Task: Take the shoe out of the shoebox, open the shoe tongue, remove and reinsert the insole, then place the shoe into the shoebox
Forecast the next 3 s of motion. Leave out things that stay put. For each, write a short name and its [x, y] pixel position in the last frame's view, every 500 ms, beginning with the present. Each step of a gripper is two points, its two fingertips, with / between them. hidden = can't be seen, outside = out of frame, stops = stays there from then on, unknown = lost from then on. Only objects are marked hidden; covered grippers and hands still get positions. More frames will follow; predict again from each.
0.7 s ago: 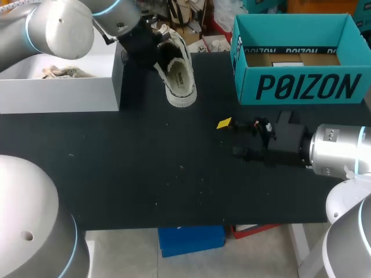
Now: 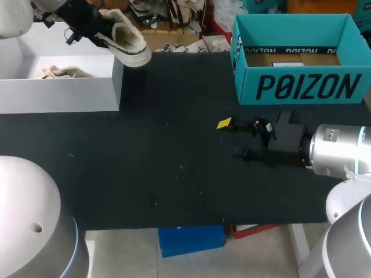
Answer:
white canvas shoe: [119, 38] [71, 30] [53, 30] [56, 30] [59, 34] [61, 42] [63, 49]
robot's left gripper: [109, 44]/[108, 45] [62, 39]/[62, 40] [49, 40]/[49, 41] [58, 35]/[58, 36] [57, 43]/[57, 44] [57, 51]/[57, 52] [65, 58]/[65, 59]

